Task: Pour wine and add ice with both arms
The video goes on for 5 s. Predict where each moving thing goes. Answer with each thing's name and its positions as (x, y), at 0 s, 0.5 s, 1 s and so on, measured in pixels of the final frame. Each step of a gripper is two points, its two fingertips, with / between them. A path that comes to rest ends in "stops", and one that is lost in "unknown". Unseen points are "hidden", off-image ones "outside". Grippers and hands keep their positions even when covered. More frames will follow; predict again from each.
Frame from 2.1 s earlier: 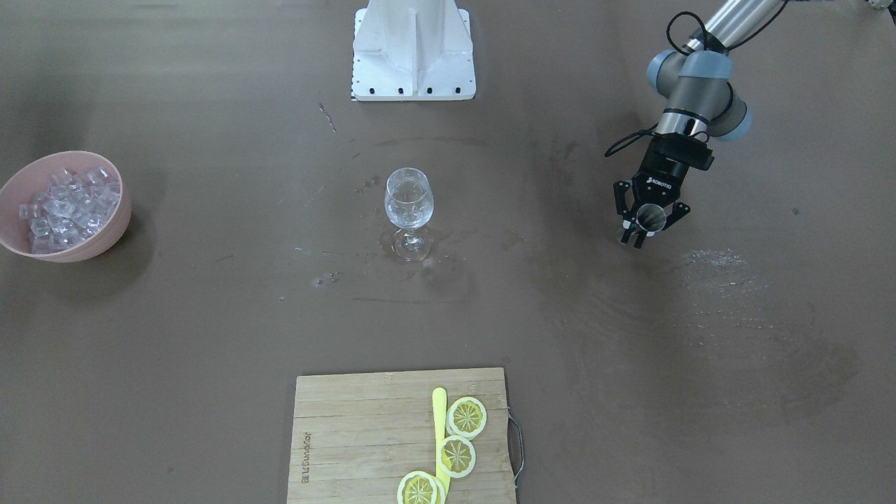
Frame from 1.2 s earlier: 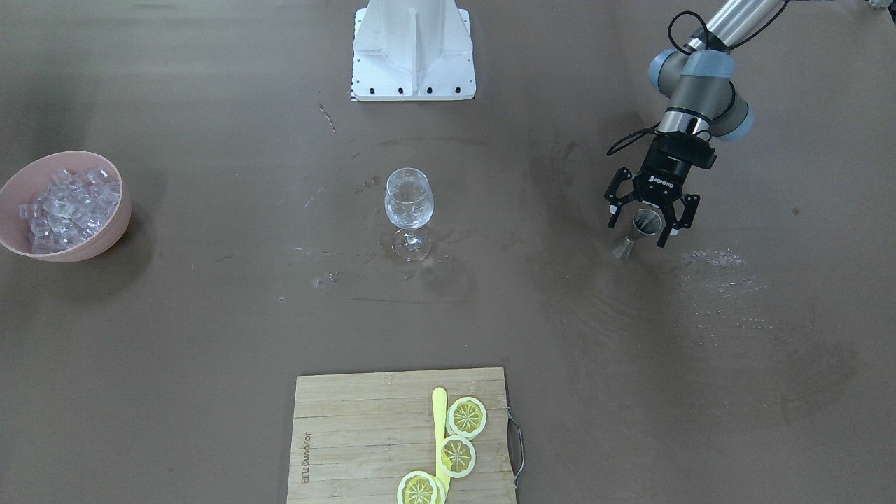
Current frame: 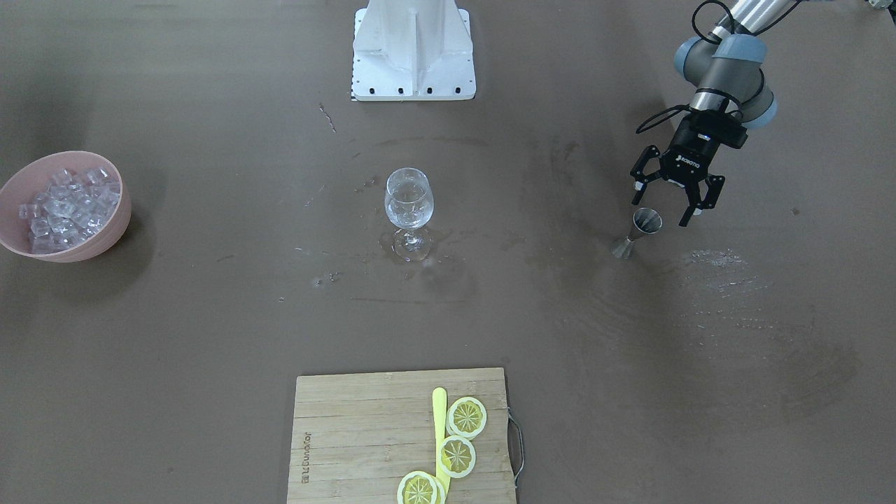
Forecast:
robot's left gripper: (680, 227)/(635, 207) (674, 217)/(632, 195) (703, 224)/(659, 200) (789, 238)/(740, 213) (851, 252)/(794, 232) outside/(858, 241) outside outside outside outside outside

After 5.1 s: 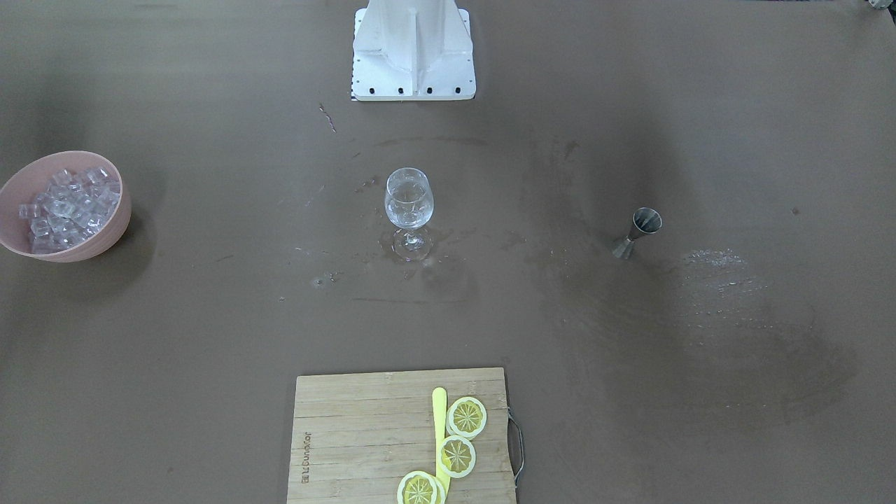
clear ice cube: (59, 209) (59, 209) (59, 209) (59, 209) (59, 209) (59, 209) (66, 205) (76, 200) (86, 196) (163, 187) (260, 178)
robot's right gripper: outside outside (34, 177)/outside (70, 186)/(16, 185) (76, 202)/(36, 200) (76, 213)/(40, 212) (75, 213)/(46, 213) (72, 213)/(56, 212) (89, 201)/(73, 203) (164, 201)/(148, 205) (279, 184)/(263, 188)

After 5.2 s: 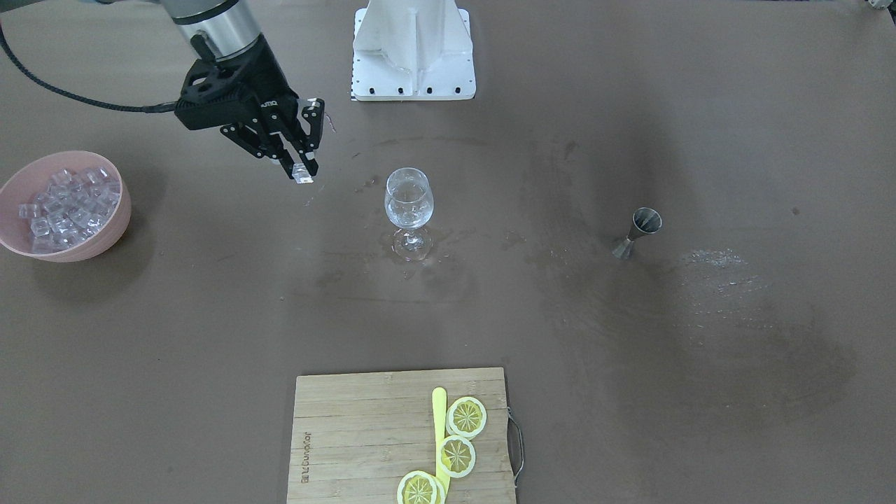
clear ice cube: (301, 174) (344, 172) (386, 171) (400, 169) (403, 168) (405, 169) (407, 180) (408, 199) (409, 207) stops
robot's right gripper: (314, 175)/(298, 178) (358, 161)/(341, 162) (399, 173)/(382, 173) (410, 172)/(393, 171) (418, 169)/(401, 168) (417, 172)/(400, 172) (428, 172)/(395, 172) (439, 169)/(388, 170) (438, 168)/(378, 169) (375, 197)/(313, 195) (244, 238)/(175, 240)

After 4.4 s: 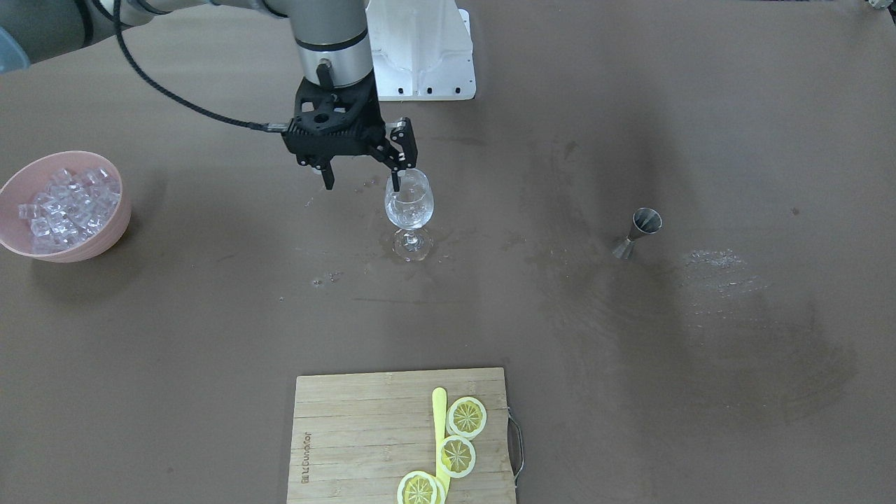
robot's right gripper: (396, 189)/(335, 188) (280, 230)/(214, 231) (111, 249)/(36, 257) outside outside outside outside outside outside stops

